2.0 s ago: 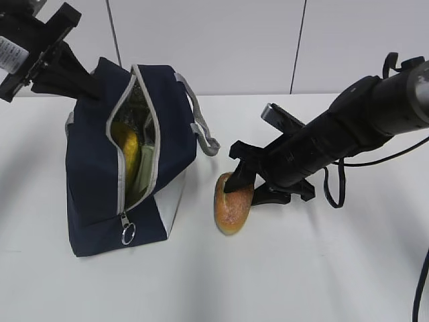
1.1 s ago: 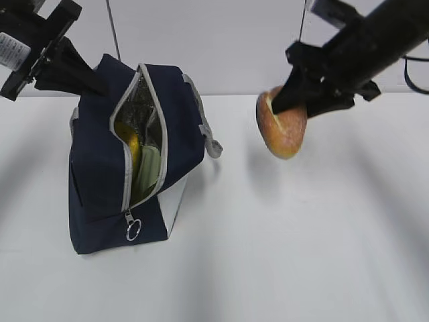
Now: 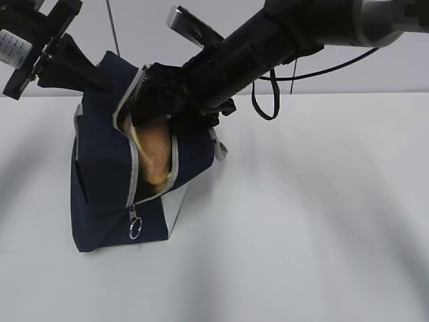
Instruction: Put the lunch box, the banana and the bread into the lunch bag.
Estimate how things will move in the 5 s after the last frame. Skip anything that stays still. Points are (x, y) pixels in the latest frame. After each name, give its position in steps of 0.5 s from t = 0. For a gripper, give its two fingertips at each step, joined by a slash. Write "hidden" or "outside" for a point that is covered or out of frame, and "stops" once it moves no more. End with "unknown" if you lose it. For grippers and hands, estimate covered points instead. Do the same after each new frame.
bread roll: (151, 145) (151, 161) (151, 168) (151, 168) (154, 168) (189, 141) (203, 135) (201, 140) (197, 143) (200, 147) (199, 148)
navy zippered lunch bag: (135, 152) (135, 152) (135, 152) (135, 152) (141, 143) (179, 110) (196, 105) (195, 113) (192, 122) (191, 132) (192, 133)
yellow banana: hidden hidden hidden hidden hidden (186, 113) (188, 118) (187, 124) (184, 130) (182, 135) hidden
robot's left gripper: (107, 88)/(107, 88) (108, 88)/(108, 88) (108, 89)/(108, 89) (108, 89)/(108, 89) (109, 87)/(109, 87) (137, 54)/(137, 54) (153, 52)/(153, 52) (155, 57)/(155, 57) (154, 68)/(155, 68) (152, 78)/(152, 77) (145, 89)/(158, 68)
robot's right gripper: (137, 123)/(166, 129) (146, 95)/(179, 95) (186, 90)/(218, 84) (183, 126)/(202, 123) (189, 117)/(190, 117) (227, 57)/(227, 57) (242, 64)/(243, 64) (233, 78)/(233, 78) (229, 82)/(229, 82) (224, 95)/(225, 95) (212, 94)/(235, 95)

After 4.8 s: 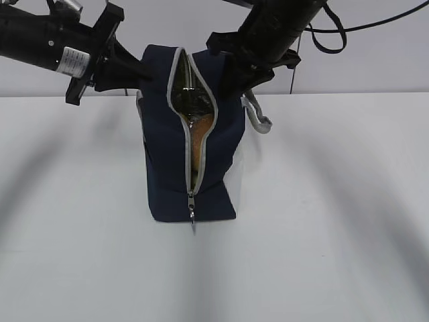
robot's left gripper: (150, 81)/(153, 76) (126, 77)/(142, 49) (62, 54)/(84, 28) (6, 78)/(32, 58) (2, 108)/(28, 91) (6, 113)/(32, 97) (6, 116)/(33, 100) (8, 119)/(35, 104) (4, 122)/(32, 108) stops
robot's right gripper: (222, 95)/(227, 95) (219, 74)/(246, 73) (221, 26)/(254, 23) (259, 78)/(291, 66) (241, 135)/(271, 117) (234, 135)/(263, 118) (227, 148)/(255, 127) (191, 188)/(212, 158) (241, 204)/(264, 178) (224, 209)/(251, 178) (205, 236)/(226, 211)

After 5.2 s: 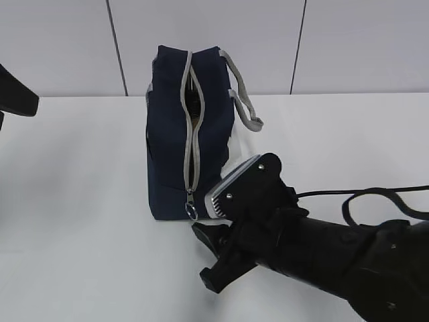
navy zippered lunch bag: (192, 134) (192, 134) (192, 134) (192, 134) (193, 134) (193, 134) (193, 134) (193, 132) (190, 132) (186, 132) (183, 132)
robot's right gripper: (196, 237)/(216, 214) (191, 227)/(208, 210) (185, 230)/(196, 218) (185, 222)/(186, 221) (186, 227)/(186, 227) (182, 214)/(182, 214) (183, 210)/(183, 210) (183, 192)/(183, 192) (171, 187)/(171, 187) (161, 163)/(161, 163) (152, 131)/(152, 131)

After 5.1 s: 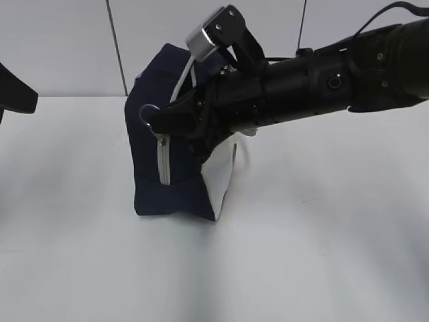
navy zippered lunch bag: (182, 132) (181, 129) (183, 125) (186, 119) (182, 119) (181, 121) (181, 123) (183, 125) stops
robot's left gripper: (4, 114)/(31, 104) (20, 104)/(44, 97) (61, 93)/(79, 87) (85, 98)/(101, 92) (88, 95)/(102, 89) (89, 91)/(103, 86) (94, 91)/(108, 87) (100, 78)/(113, 77) (129, 96)/(143, 96) (137, 100)/(148, 99) (144, 100)/(144, 100)
robot's right gripper: (152, 123)/(152, 123) (165, 73)/(165, 73) (172, 54)/(172, 54) (182, 42)/(182, 42) (171, 23)/(171, 23) (167, 16)/(167, 16) (171, 37)/(171, 37) (171, 38)/(171, 38) (171, 38)/(171, 38) (170, 39)/(170, 39) (169, 31)/(169, 31)

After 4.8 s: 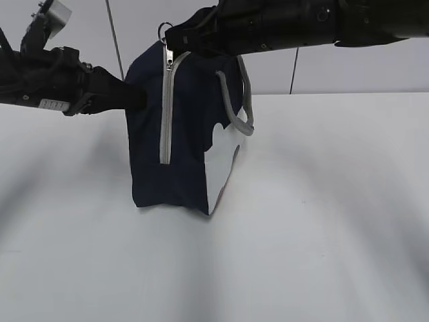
navy zippered lunch bag: (184, 125) (182, 125) (181, 125) (181, 124) (182, 128) (181, 132) (180, 137) (180, 143) (181, 137) stops
robot's left gripper: (141, 100)/(147, 99) (144, 100)/(144, 100) (146, 103)/(146, 103) (146, 106)/(146, 106) (146, 117)/(146, 117) (145, 125)/(145, 125) (143, 135)/(143, 135) (143, 137)/(143, 137) (144, 132)/(145, 132) (143, 134)/(143, 134) (142, 136)/(142, 136)
robot's right gripper: (169, 39)/(169, 39) (164, 23)/(164, 23) (171, 7)/(171, 7) (174, 3)/(174, 3) (179, 10)/(179, 10) (192, 21)/(192, 21) (189, 36)/(189, 36) (194, 59)/(194, 59) (190, 22)/(190, 22) (195, 32)/(195, 32) (196, 40)/(196, 40)

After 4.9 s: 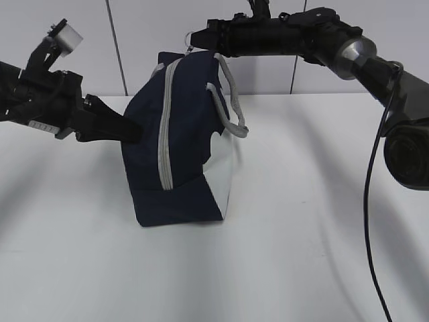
navy zippered lunch bag: (180, 139) (181, 138) (182, 138) (182, 138) (182, 138) (182, 138) (183, 138) (184, 137) (185, 135) (189, 134) (191, 136)
robot's left gripper: (142, 136)/(142, 136) (131, 103)/(140, 105) (109, 24)/(127, 12) (147, 41)/(163, 25) (157, 51)/(172, 34) (167, 57)/(181, 43) (170, 60)/(182, 48) (181, 58)/(183, 56) (185, 54)/(186, 54) (184, 52)/(185, 51) (187, 48)/(187, 48)
robot's right gripper: (196, 40)/(196, 40) (197, 37)/(197, 37) (197, 37)/(197, 37) (197, 38)/(197, 38) (197, 37)/(197, 37) (197, 37)/(197, 37) (197, 37)/(197, 37) (197, 37)/(197, 37) (200, 38)/(200, 38) (203, 41)/(203, 41) (203, 50)/(203, 50)

